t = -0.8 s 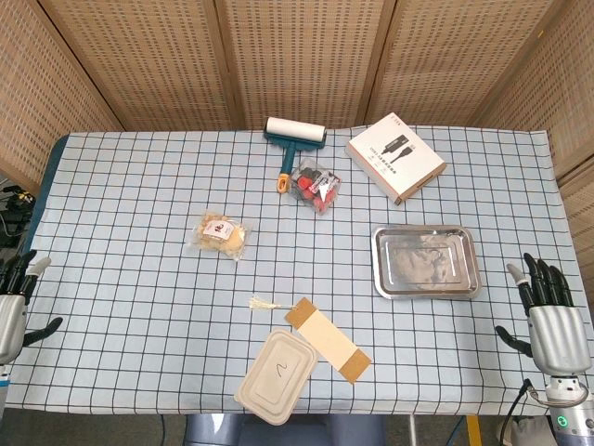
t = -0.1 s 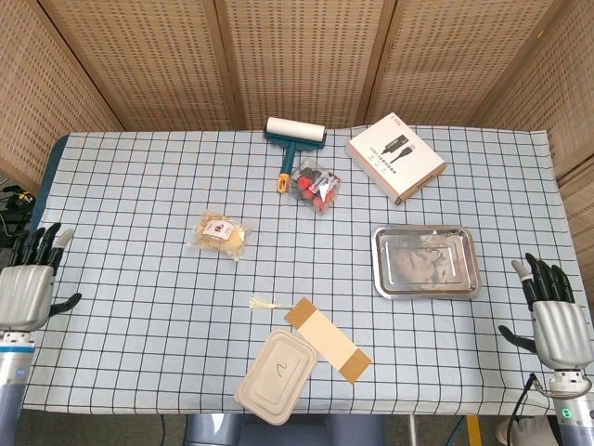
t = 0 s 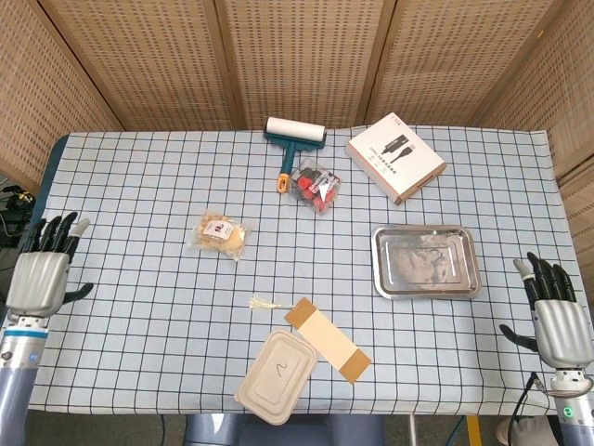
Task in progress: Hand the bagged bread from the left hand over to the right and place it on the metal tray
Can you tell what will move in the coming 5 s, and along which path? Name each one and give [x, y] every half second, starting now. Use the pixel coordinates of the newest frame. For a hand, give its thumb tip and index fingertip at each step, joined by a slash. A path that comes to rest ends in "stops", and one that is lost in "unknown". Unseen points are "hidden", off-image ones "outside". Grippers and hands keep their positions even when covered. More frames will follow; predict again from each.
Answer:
bagged bread: [221, 235] [221, 235] [221, 235] [224, 236] [259, 241] [300, 248] [323, 254] stops
left robot hand: [91, 285]/[87, 220] [145, 265]/[151, 205] [191, 248]/[205, 195] [208, 246]/[220, 210] [244, 247]/[256, 215] [284, 253]/[302, 211] [301, 258]/[326, 204] [194, 268]/[203, 208] [108, 285]/[102, 221] [74, 301]/[60, 236] [74, 300]/[58, 235]
right robot hand: [501, 326]/[515, 260] [507, 324]/[523, 258] [512, 321]/[529, 256] [513, 321]/[531, 256] [517, 320]/[537, 255] [520, 319]/[541, 254] [520, 321]/[539, 256] [513, 321]/[530, 257] [481, 312]/[492, 247] [391, 296]/[388, 231] [314, 283]/[303, 224]

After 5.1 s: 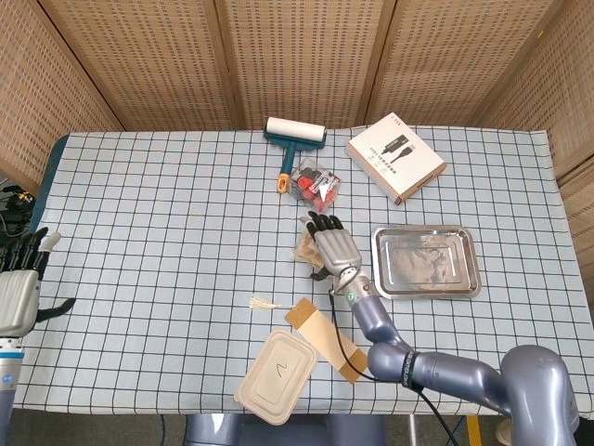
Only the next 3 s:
bagged bread: [323, 254] [321, 255] [327, 250] [392, 248] [413, 253] [420, 256] [420, 256]
left robot hand: [74, 300]/[58, 234] [75, 301]/[60, 235] [77, 302]/[63, 236] [82, 304]/[70, 238] [83, 305]/[71, 239] [79, 307]/[67, 241] [74, 309]/[63, 243]
right robot hand: [312, 276]/[302, 218] [315, 277]/[311, 235] [320, 263]/[317, 227] [381, 257]/[385, 224] [402, 262]/[407, 218] [427, 281]/[432, 224] [447, 299]/[452, 236]

